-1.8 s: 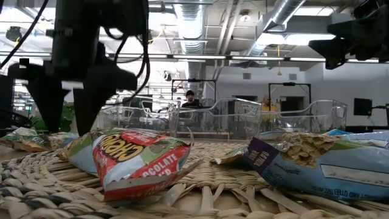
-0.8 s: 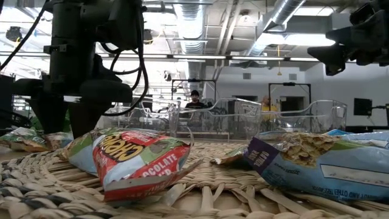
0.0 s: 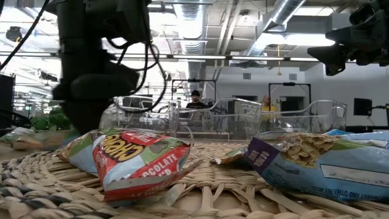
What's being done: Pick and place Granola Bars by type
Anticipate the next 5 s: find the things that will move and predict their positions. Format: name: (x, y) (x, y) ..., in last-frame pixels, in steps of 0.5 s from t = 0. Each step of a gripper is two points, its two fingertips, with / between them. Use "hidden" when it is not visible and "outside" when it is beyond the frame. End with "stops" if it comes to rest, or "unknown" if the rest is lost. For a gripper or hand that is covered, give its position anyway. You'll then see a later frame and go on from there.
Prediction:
blue and orange granola bar: (66, 140) (157, 83) (180, 70) (202, 57) (213, 89) (238, 133) (234, 136) stops
robot's left gripper: (86, 144)/(89, 146) (164, 86)/(168, 84) (209, 35)/(213, 34) (207, 49)/(210, 49) (202, 63)/(204, 64) (205, 73)/(211, 76) (203, 69)/(208, 71) (181, 55)/(183, 46) (141, 37)/(143, 13) (71, 63)/(73, 53) (33, 91)/(6, 87)

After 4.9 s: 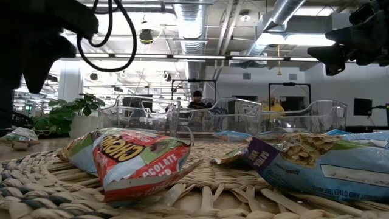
white and green granola bar: (19, 137) (19, 137) (19, 137) (22, 137) (49, 130) (137, 90) (201, 24) (204, 46) (208, 68) (209, 91) (207, 111)
robot's left gripper: (32, 91)/(13, 87) (24, 109)/outside (32, 134)/outside (41, 139)/(10, 143) (50, 140)/(44, 141) (161, 83)/(160, 83) (205, 11)/(205, 9) (202, 40)/(203, 40) (206, 56)/(207, 56) (215, 93)/(216, 93) (210, 107)/(210, 107)

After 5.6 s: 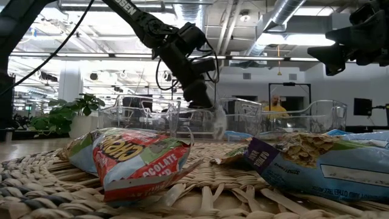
white and green granola bar: (218, 121) (211, 133) stops
red and blue chocolate chip granola bar: (131, 161) (131, 161) (131, 161) (131, 161) (131, 161) (131, 161) (131, 161) (136, 160) (165, 116) (210, 45) (236, 14)
robot's left gripper: (210, 105)/(211, 108) (221, 87)/(224, 89) (240, 51)/(239, 49) (218, 7)/outside (153, 23)/(121, 5) (122, 103)/(76, 100) (132, 141)/(78, 151) (126, 161)/(86, 172) (149, 124)/(139, 125) (210, 23)/(207, 21) (243, 41)/(243, 39)
robot's right gripper: (324, 38)/(308, 52) (324, 38)/(308, 52) (324, 38)/(308, 52) (324, 38)/(308, 52) (324, 38)/(308, 52) (324, 37)/(308, 51) (324, 39)/(307, 52) (324, 39)/(307, 53) (324, 39)/(307, 53) (324, 39)/(307, 53) (323, 18)/(306, 38)

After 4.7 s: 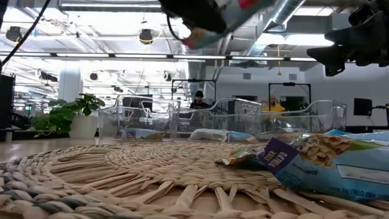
red and blue chocolate chip granola bar: (228, 16) (242, 12) (250, 9) (250, 9) (250, 11) (249, 18) (249, 24) (263, 55) (282, 76) (292, 98) (290, 115)
robot's left gripper: (225, 32)/(223, 29) (247, 38)/(247, 36) (255, 15)/(256, 13) (255, 16)/(256, 14) (255, 16)/(256, 14) (252, 19)/(254, 16) (241, 36)/(249, 28) (232, 44)/(243, 38) (231, 48)/(241, 43) (229, 52)/(240, 47) (229, 54)/(239, 49)
robot's right gripper: (324, 38)/(307, 52) (325, 5)/(308, 25) (301, 18)/(296, 33) (265, 3)/(265, 17) outside/(250, 9) (249, 3)/(249, 7) (248, 18)/(249, 21) (258, 54)/(261, 55) (275, 71)/(278, 71) (289, 94)/(293, 94) (291, 112)/(295, 112)

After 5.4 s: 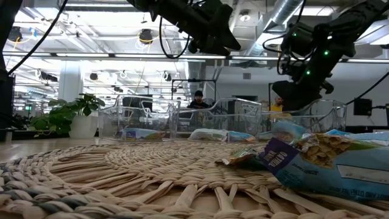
robot's left gripper: (229, 54)/(239, 49) (231, 55)/(240, 49) (237, 55)/(243, 45) (208, 64)/(211, 52) (150, 62)/(145, 49) (121, 68)/(111, 55) (113, 67)/(100, 57) (104, 66)/(89, 55) (102, 63)/(86, 51) stops
robot's right gripper: (283, 112)/(294, 110) (274, 89)/(285, 89) (276, 53)/(280, 61) (285, 47)/(287, 56) (287, 36)/(289, 49) (285, 34)/(288, 47) (287, 35)/(290, 49) (288, 36)/(290, 51) (293, 39)/(292, 54) (349, 8)/(331, 46) outside

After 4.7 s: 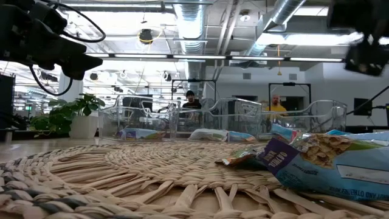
red and blue granola bar: hidden hidden hidden hidden hidden hidden hidden (325, 61) (281, 28) (281, 49) (289, 80)
robot's right gripper: (376, 21)/(359, 61) outside outside outside outside outside outside (311, 60)/(310, 62) (273, 28)/(275, 28) (272, 48)/(275, 47) (280, 80)/(282, 78)

